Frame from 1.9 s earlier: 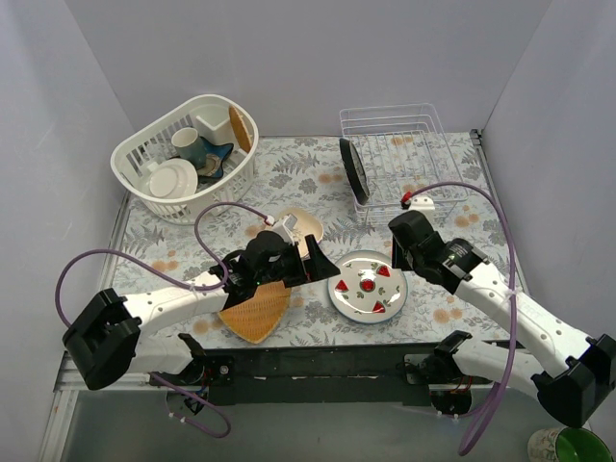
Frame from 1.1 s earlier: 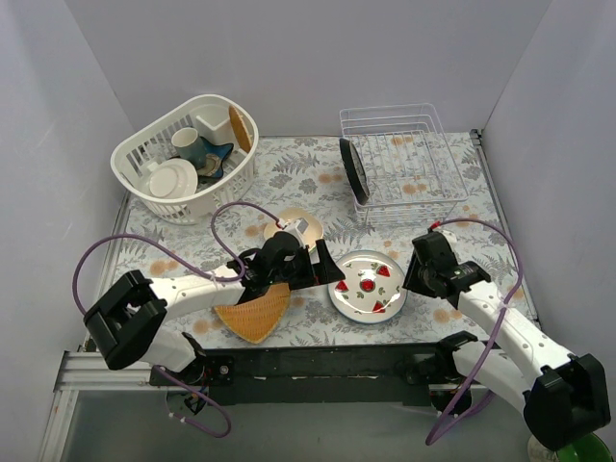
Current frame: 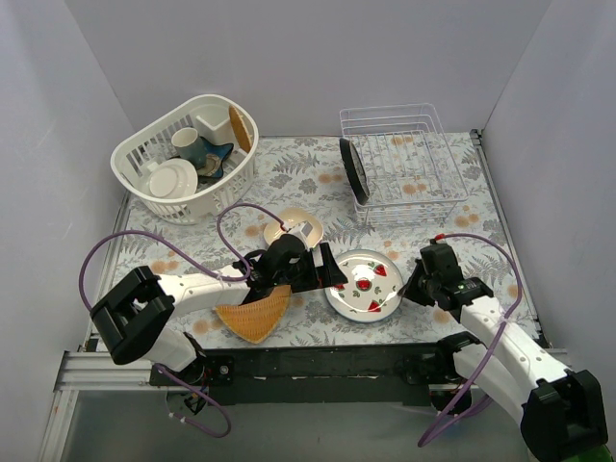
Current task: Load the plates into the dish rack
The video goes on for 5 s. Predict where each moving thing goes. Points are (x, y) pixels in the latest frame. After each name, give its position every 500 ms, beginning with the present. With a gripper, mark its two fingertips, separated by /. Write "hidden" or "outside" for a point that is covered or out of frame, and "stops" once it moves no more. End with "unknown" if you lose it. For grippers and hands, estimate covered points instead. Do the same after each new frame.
white watermelon-pattern plate: (364, 286) (364, 284) (364, 284) (359, 287) (356, 289) (353, 291) (351, 293) (348, 299) (355, 300) (362, 295) (357, 290)
robot's left gripper: (320, 284)/(347, 279) (321, 285)/(348, 280) (322, 299)/(348, 292) (331, 316)/(355, 307) (331, 325)/(356, 318) (321, 320)/(343, 313) (320, 313)/(338, 306) (323, 314)/(337, 309) (332, 307)/(334, 306) (340, 303)/(342, 302) (335, 294)/(337, 293)
robot's right gripper: (401, 292)/(401, 292) (402, 289)/(402, 289) (400, 290)/(400, 290) (394, 293)/(394, 293) (393, 293)/(393, 293) (390, 296)/(390, 296) (388, 298)/(388, 298) (386, 304)/(386, 304) (391, 314)/(391, 314) (390, 306)/(399, 312) (392, 276)/(407, 283)

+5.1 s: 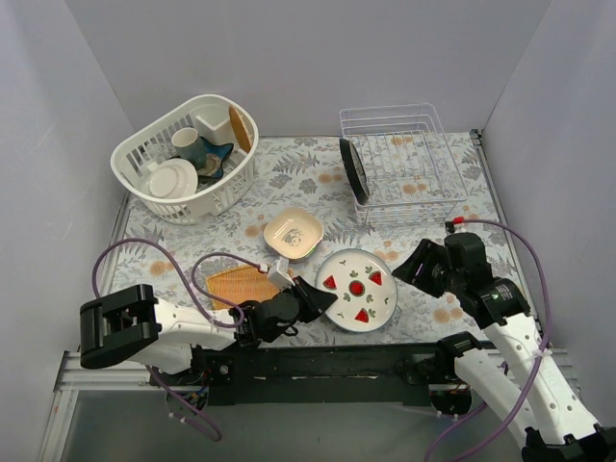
white watermelon-pattern plate: (356, 290) (344, 249) (331, 211) (324, 203) (321, 203) (325, 208) (327, 211) (329, 213) (331, 209) (340, 190) (384, 146)
robot's left gripper: (333, 294)/(335, 293) (318, 256)/(320, 255) (308, 210)/(309, 208) (297, 208)/(298, 207) (295, 203)/(297, 202) (298, 211)/(299, 210) (301, 215)/(301, 214) (304, 217)/(305, 216) (304, 217)/(306, 214) (298, 217)/(304, 212) (288, 220)/(301, 214)
robot's right gripper: (393, 272)/(408, 279) (389, 257)/(405, 263) (374, 224)/(389, 227) (363, 210)/(378, 211) (359, 216)/(371, 217) (353, 212)/(360, 214) (350, 216)/(353, 217) (350, 218)/(351, 219) (351, 220)/(351, 221) (365, 189)/(366, 190) (408, 151)/(411, 152)

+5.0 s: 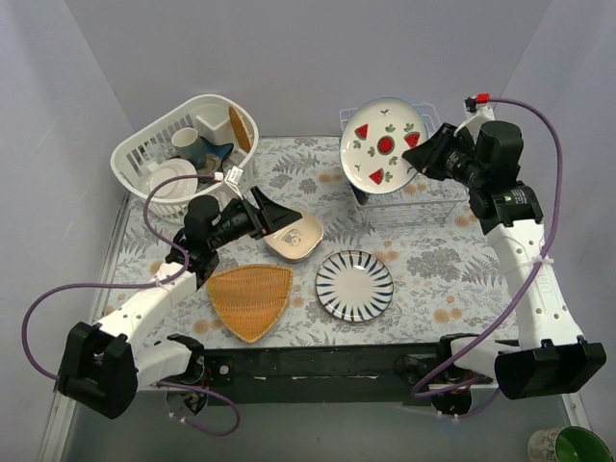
white watermelon-pattern plate: (384, 145) (377, 135) hidden hidden hidden hidden hidden hidden hidden hidden hidden
robot's left gripper: (289, 220)/(301, 214) (282, 223)/(297, 217) (279, 224)/(296, 219) stops
robot's right gripper: (405, 152)/(407, 153) (397, 138)/(401, 138) (405, 145)/(408, 144) (381, 155)/(384, 154) (369, 157)/(371, 156) (367, 160)/(369, 159) (366, 165)/(368, 164) (371, 171)/(373, 170) (372, 169)/(375, 169) (366, 172)/(376, 169) (361, 168)/(372, 165)

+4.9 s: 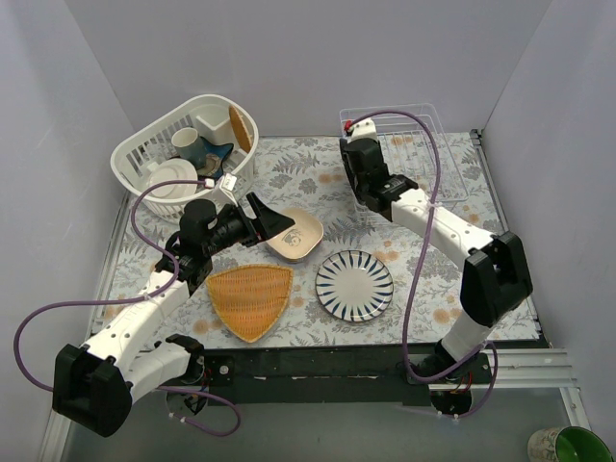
blue-striped white plate: (354, 286) (354, 286) (354, 286) (354, 286) (355, 286) (359, 286) (362, 292) (350, 279) (343, 270) stops
robot's left gripper: (276, 228)/(293, 221) (279, 231)/(297, 224) (313, 273)/(336, 271) (305, 286)/(332, 284) (312, 290)/(334, 288) (322, 290)/(327, 289) (325, 289)/(326, 289) (312, 272)/(314, 272) (308, 265)/(310, 265) stops
robot's right gripper: (361, 168)/(372, 166) (373, 170)/(386, 168) (394, 236)/(407, 235) (384, 271)/(397, 271) (380, 273)/(393, 273) (380, 273)/(393, 273) (388, 256)/(401, 258) (395, 246)/(409, 249) (383, 257)/(396, 263) (381, 264)/(396, 270) (382, 269)/(397, 274)

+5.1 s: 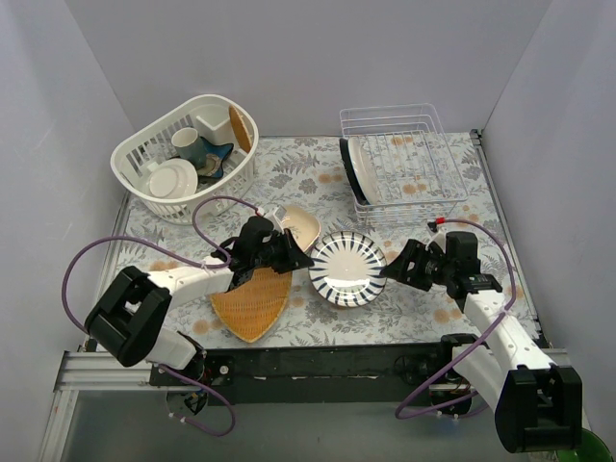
blue-striped white plate: (347, 269) (352, 264) (355, 261) (355, 257) (370, 220) (424, 155) (420, 116) (387, 103) hidden hidden hidden
robot's left gripper: (312, 263)/(313, 262) (315, 258)/(317, 257) (318, 256)/(319, 255) (316, 257)/(321, 255) (315, 249)/(328, 244) (309, 246)/(329, 241) (302, 240)/(324, 236) (296, 243)/(321, 239) (294, 243)/(319, 239) stops
robot's right gripper: (381, 271)/(396, 276) (374, 272)/(385, 278) (372, 270)/(374, 272) (372, 269)/(373, 270) (386, 232)/(387, 232) (439, 169)/(442, 170) (437, 115)/(441, 116) (400, 131)/(403, 130) (395, 147)/(398, 146) (385, 156)/(387, 155) (383, 171)/(385, 170)

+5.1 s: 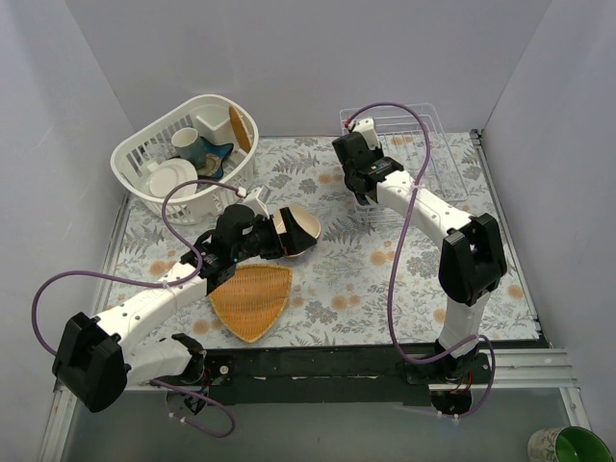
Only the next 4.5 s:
robot's left gripper: (290, 245)/(316, 240) (289, 246)/(314, 242) (288, 247)/(314, 242) (288, 248)/(313, 243) (288, 247)/(313, 242) (283, 249)/(310, 243) (269, 246)/(298, 239) (252, 244)/(281, 236) stops
robot's right gripper: (383, 171)/(385, 171) (383, 176)/(385, 175) (381, 176)/(384, 176) (371, 179)/(384, 176) (368, 166)/(383, 164) (372, 185)/(387, 182) (359, 222)/(372, 219) (339, 228)/(349, 226) (317, 219)/(326, 215) (319, 222)/(327, 219)

